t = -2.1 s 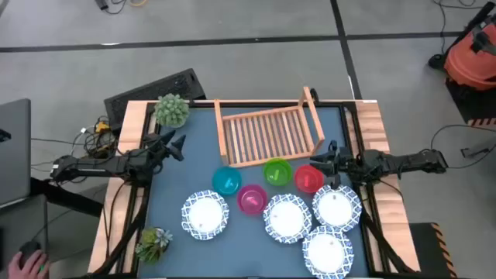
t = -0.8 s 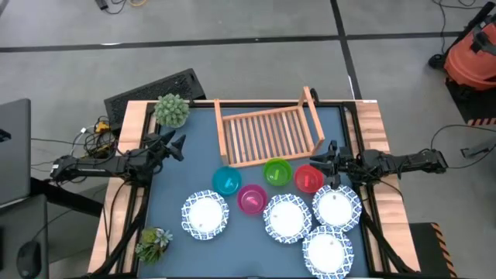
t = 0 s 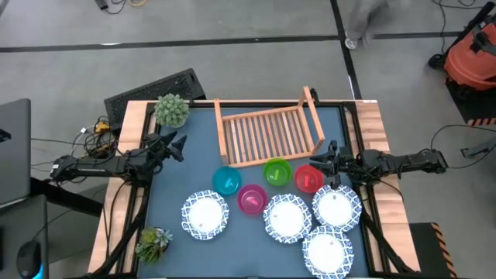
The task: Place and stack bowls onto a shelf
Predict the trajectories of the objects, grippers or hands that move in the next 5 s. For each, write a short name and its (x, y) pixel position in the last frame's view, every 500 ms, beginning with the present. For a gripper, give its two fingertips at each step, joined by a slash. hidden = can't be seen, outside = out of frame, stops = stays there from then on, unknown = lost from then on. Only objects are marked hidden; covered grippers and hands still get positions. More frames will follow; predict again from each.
robot's left gripper: (177, 132)/(186, 137) (177, 132)/(186, 136) (178, 134)/(185, 135) (177, 133)/(184, 134) (184, 133)/(181, 134) (173, 124)/(164, 125) (183, 123)/(181, 126) (185, 122)/(185, 127) stops
robot's right gripper: (310, 163)/(310, 158) (310, 158)/(310, 153) (310, 159)/(310, 153) (311, 157)/(311, 152) (330, 142)/(328, 139) (341, 126)/(339, 124) (337, 125)/(339, 122) (337, 172)/(343, 164) (336, 192)/(339, 181) (334, 192)/(337, 182) (340, 186)/(340, 186)

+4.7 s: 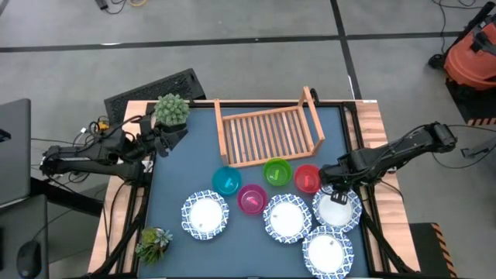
blue and white patterned bowl: (337, 208) (336, 206) (328, 198) (318, 187) (298, 149) (280, 115) (284, 125) stops
robot's right gripper: (338, 189)/(339, 184) (340, 185)/(340, 185) (344, 179)/(344, 179) (337, 173)/(337, 173) (303, 119)/(303, 119) (283, 94)/(283, 94) (285, 109)/(285, 108) (287, 111)/(287, 110) (286, 109)/(286, 106) (282, 108)/(283, 100) (291, 144)/(294, 137)

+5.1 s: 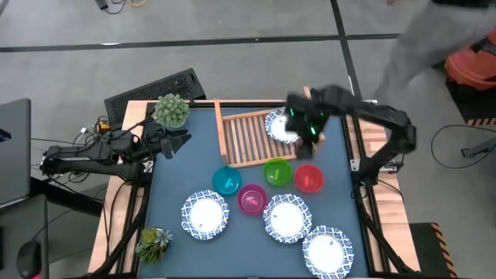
blue and white patterned bowl: (328, 253) (328, 253) (328, 253) (329, 254) (331, 255) (310, 207) (288, 159) (279, 121) (282, 112) (285, 117) (285, 119)
robot's right gripper: (299, 161)/(302, 153) (330, 218)/(334, 209) (328, 233)/(330, 223) (328, 238)/(329, 229) (334, 239)/(334, 239) (340, 240)/(340, 240) (299, 158)/(299, 158) (284, 103)/(284, 103) (287, 100)/(287, 100) (288, 104)/(288, 104) (289, 107)/(289, 107)

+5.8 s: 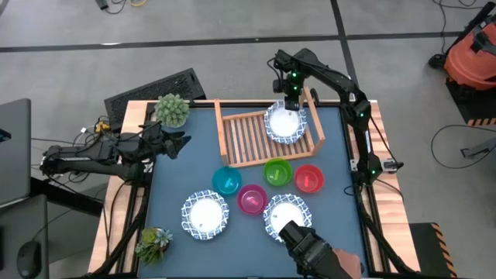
blue and white patterned bowl: (288, 219) (288, 219) (288, 219) (288, 219) (289, 217) (289, 218) (287, 222) (287, 224) (291, 227) (275, 173) (278, 136)
robot's left gripper: (185, 133)/(191, 137) (185, 133)/(191, 137) (188, 141)/(193, 146) (188, 144)/(193, 150) (187, 144)/(192, 150) (187, 144)/(192, 149) stops
robot's right gripper: (289, 108)/(289, 105) (285, 105)/(286, 98) (277, 150)/(277, 142) (294, 198)/(292, 188) (289, 204)/(289, 195) (290, 205)/(290, 197) (288, 203)/(288, 195) (287, 202)/(286, 199) (293, 205)/(293, 205) (288, 161)/(288, 161) (288, 94)/(288, 93)

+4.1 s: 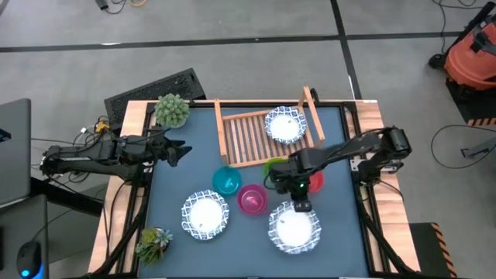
blue and white patterned bowl: (295, 227) (270, 160) (280, 130) (285, 120) (287, 124) stops
blue and white patterned bowl: (205, 215) (205, 215) (205, 215) (205, 215) (205, 215) (205, 215) (205, 215) (205, 215) (206, 215) (210, 211) (216, 165)
robot's left gripper: (186, 142)/(192, 147) (186, 142)/(191, 147) (185, 141)/(191, 146) (184, 140)/(191, 144) (184, 140)/(191, 144) (187, 147)/(192, 152) (188, 182)/(194, 189) (190, 193)/(196, 202) (191, 200)/(195, 205) (196, 202)/(196, 202) (200, 163)/(200, 163)
robot's right gripper: (296, 204)/(296, 204) (285, 140)/(285, 140) (291, 94)/(291, 94) (295, 106)/(295, 106) (297, 108)/(299, 104) (286, 103)/(288, 94) (261, 111)/(261, 101) (260, 119)/(260, 109) (262, 120)/(262, 110) (265, 122)/(266, 111) (267, 119)/(269, 109)

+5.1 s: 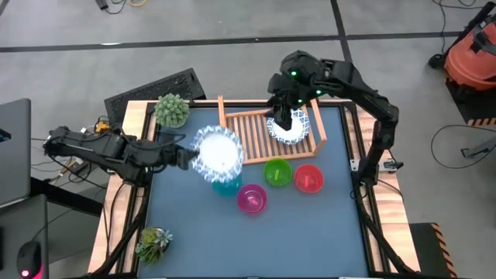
blue and white patterned bowl: (217, 154) (222, 126) (222, 122) (222, 121) (222, 120) (235, 112) (251, 101) (284, 99) (289, 116) stops
robot's left gripper: (199, 152)/(199, 152) (204, 125)/(204, 125) (203, 120)/(203, 120) (204, 121)/(204, 121) (203, 120)/(203, 120) (203, 120)/(204, 120) (202, 120)/(211, 128) stops
robot's right gripper: (264, 116)/(266, 106) (246, 117)/(248, 105) (239, 121)/(241, 110) (239, 111)/(242, 99) (240, 113)/(242, 102) (242, 109)/(242, 109) (263, 91)/(263, 91) (296, 86)/(296, 86) (299, 101)/(299, 101) (299, 106)/(299, 106) (298, 106)/(298, 106)

